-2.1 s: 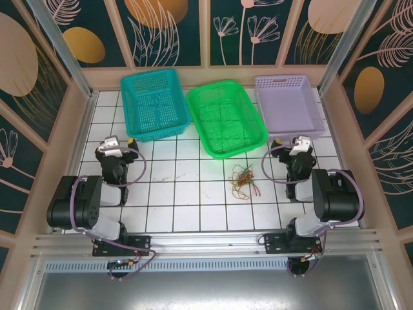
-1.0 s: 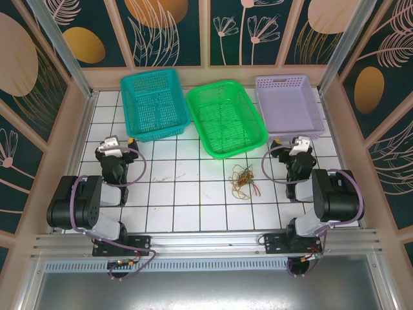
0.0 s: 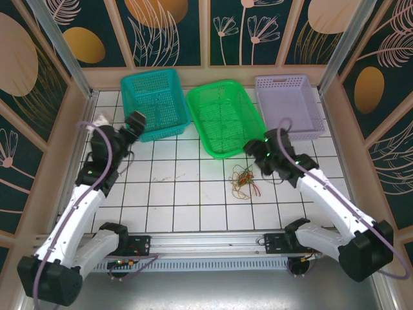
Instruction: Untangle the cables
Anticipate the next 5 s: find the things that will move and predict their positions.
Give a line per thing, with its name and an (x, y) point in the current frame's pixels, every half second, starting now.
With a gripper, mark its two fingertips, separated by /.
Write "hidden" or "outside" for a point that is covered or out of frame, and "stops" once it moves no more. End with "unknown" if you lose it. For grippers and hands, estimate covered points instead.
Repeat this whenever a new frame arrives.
tangled multicolored cable bundle: (245, 179) (245, 179) (243, 180) (242, 180) (248, 172) (260, 169) (236, 163) (224, 161) (222, 161) (225, 158) (226, 162)
yellow cable: (241, 185) (241, 185) (239, 186) (236, 185) (237, 177) (254, 183) (235, 178) (222, 175) (221, 176) stops
yellow cable: (241, 188) (241, 188) (239, 190) (234, 189) (230, 181) (253, 192) (236, 186) (222, 181) (221, 181) (220, 182) (220, 185)
robot's left gripper: (126, 129)/(138, 115) (196, 179)/(208, 174) (222, 182)/(235, 177) (225, 178)/(225, 178) (191, 172)/(191, 172) (160, 175)/(160, 175) (201, 159)/(212, 152) (203, 173)/(213, 158) (208, 148)/(218, 141) (208, 159)/(224, 166) (213, 151)/(223, 157)
robot's right gripper: (248, 148)/(258, 160) (245, 162)/(251, 175) (246, 175)/(246, 175) (247, 176)/(247, 176) (259, 171)/(259, 171) (273, 163)/(273, 163) (241, 153)/(242, 154) (229, 147)/(229, 147) (226, 153)/(226, 153) (224, 146)/(224, 146) (222, 150)/(222, 150)

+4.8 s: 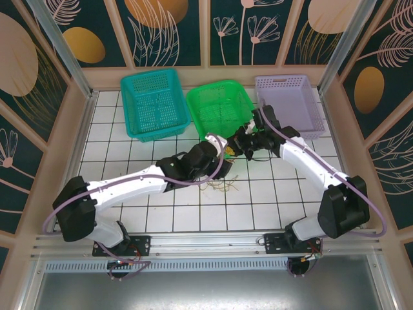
tangled multicolored cable bundle: (226, 160) (226, 164) (216, 157) (210, 151) (210, 148) (210, 148) (206, 165) (206, 162) (205, 158) (204, 157) (201, 164)
yellow cable: (220, 177) (218, 179) (214, 173) (211, 167) (214, 167) (202, 165) (206, 185) (206, 181) (205, 176) (203, 174) (199, 183)
yellow cable: (220, 183) (219, 186) (216, 183) (213, 177) (217, 176) (200, 174) (209, 194) (208, 190) (206, 185) (204, 183) (200, 193)
robot's left gripper: (212, 152)/(227, 162) (217, 152)/(219, 153) (203, 142)/(203, 142) (207, 138)/(208, 138) (211, 138)/(212, 138) (210, 133)/(211, 133) (201, 151)/(202, 151) (186, 132)/(196, 124) (191, 155)/(202, 144) (196, 154)/(199, 150) (196, 155)/(197, 155)
robot's right gripper: (223, 149)/(223, 149) (222, 148)/(222, 149) (230, 133)/(236, 147) (217, 145)/(227, 153) (213, 147)/(220, 150) (217, 146)/(217, 147) (216, 164)/(216, 166) (225, 141)/(226, 142) (212, 145)/(213, 146) (208, 149)/(209, 150) (210, 159)/(211, 160)

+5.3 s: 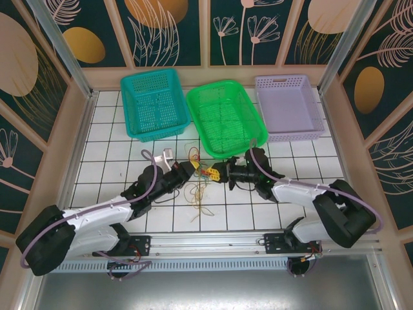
tangled multicolored cable bundle: (199, 168) (192, 143) (194, 141) (193, 139) (192, 137) (188, 137) (203, 145) (201, 154) (202, 155) (203, 153) (199, 149)
yellow cable: (196, 189) (193, 163) (195, 163) (196, 165) (196, 166) (199, 171) (208, 174) stops
yellow cable: (198, 200) (197, 173) (200, 173) (200, 176) (199, 178) (201, 187) (210, 187) (212, 185) (212, 183) (212, 186) (209, 187)
robot's left gripper: (196, 163)/(196, 163) (185, 140)/(185, 139) (190, 142)/(190, 141) (192, 142)/(193, 142) (192, 139)/(193, 139) (187, 141)/(188, 141) (178, 124)/(190, 117) (191, 142)/(210, 141) (201, 147)/(211, 146) (208, 145)/(209, 145) (194, 134)/(194, 133)
robot's right gripper: (208, 172)/(208, 173) (210, 142)/(217, 150) (206, 166)/(223, 145) (196, 159)/(207, 139) (198, 150)/(200, 146) (193, 155)/(195, 154) (209, 157)/(210, 155) (212, 157)/(213, 155) (212, 157)/(212, 155) (214, 160)/(214, 158) (203, 157)/(204, 156)

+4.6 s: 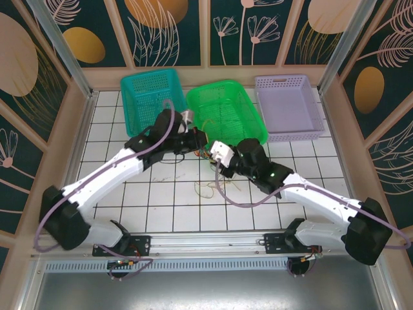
tangled multicolored cable bundle: (203, 152) (199, 148) (194, 144) (191, 141) (189, 140) (188, 141) (185, 145) (182, 147) (179, 146) (175, 152) (168, 160)
yellow cable: (210, 174) (207, 174) (205, 174) (201, 172) (200, 171) (200, 170) (196, 170) (194, 171) (201, 168) (222, 152) (241, 138)
yellow cable: (212, 186) (208, 187) (204, 188) (199, 184) (199, 183) (200, 183) (196, 182) (192, 181) (193, 176) (200, 166) (205, 167)
robot's left gripper: (205, 139)/(206, 138) (190, 133)/(190, 132) (178, 134)/(180, 131) (183, 138)/(187, 133) (192, 144)/(192, 144) (188, 144)/(188, 144) (181, 151)/(181, 151) (181, 150)/(181, 150) (173, 145)/(173, 145) (163, 151)/(163, 151) (157, 164)/(157, 164)
robot's right gripper: (212, 157)/(213, 155) (200, 158)/(200, 157) (197, 159)/(198, 158) (199, 153)/(200, 152) (196, 154)/(197, 154) (197, 153)/(198, 153) (195, 164)/(200, 162) (192, 165)/(196, 164) (208, 159)/(208, 159) (241, 141)/(241, 141) (273, 120)/(273, 120)

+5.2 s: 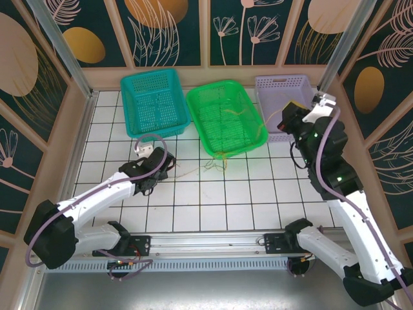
tangled multicolored cable bundle: (164, 165) (159, 172) (156, 175) stops
yellow cable: (252, 127) (289, 90) (270, 90) (242, 99) (232, 101) (227, 100) (227, 101) (225, 102) (223, 107) (222, 105) (257, 73)
yellow cable: (203, 167) (184, 186) (181, 190) stops
robot's left gripper: (153, 169)/(153, 169) (151, 171)/(151, 171) (150, 148)/(167, 141) (184, 132)/(191, 124) (209, 149)/(218, 144) (213, 148)/(228, 149) (215, 146)/(229, 150) (223, 149)/(226, 150) (186, 133)/(186, 133) (172, 94)/(172, 94) (210, 44)/(210, 44)
robot's right gripper: (290, 102)/(290, 102) (314, 64)/(315, 64) (279, 51)/(280, 51) (255, 60)/(255, 60) (245, 65)/(245, 65) (239, 68)/(239, 68) (238, 68)/(238, 68) (239, 68)/(239, 68) (259, 74)/(259, 74) (271, 86)/(271, 86) (305, 82)/(305, 83)

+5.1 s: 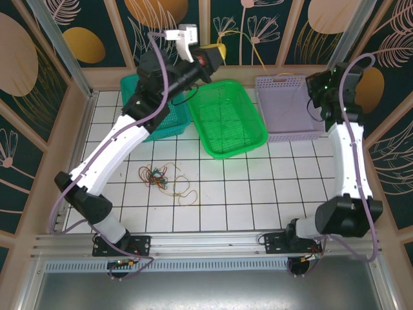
tangled multicolored cable bundle: (155, 176) (155, 176) (155, 176) (155, 176) (155, 176) (155, 176) (155, 176) (155, 175) (157, 170) (154, 166) (153, 161)
yellow cable: (265, 67) (288, 67) (300, 81) (295, 92) (289, 106) (289, 113) stops
yellow cable: (181, 190) (181, 190) (181, 190) (181, 190) (181, 190) (181, 190) (181, 190) (181, 191) (186, 187) (206, 152) (219, 126)
robot's left gripper: (222, 46)/(222, 46) (268, 78)/(268, 78) (283, 101)/(293, 100) (264, 109)/(278, 108) (226, 113)/(240, 111) (160, 144)/(173, 134) (141, 186)/(153, 173) (144, 183)/(153, 171) (150, 173)/(150, 173) (146, 171)/(146, 171) (147, 171)/(147, 171)
robot's right gripper: (310, 79)/(310, 79) (321, 36)/(321, 36) (321, 32)/(321, 32) (317, 38)/(317, 38) (306, 79)/(306, 79) (287, 69)/(299, 78) (181, 204)/(191, 191) (164, 200)/(171, 185) (178, 182)/(179, 182) (212, 143)/(212, 143) (245, 96)/(245, 96)

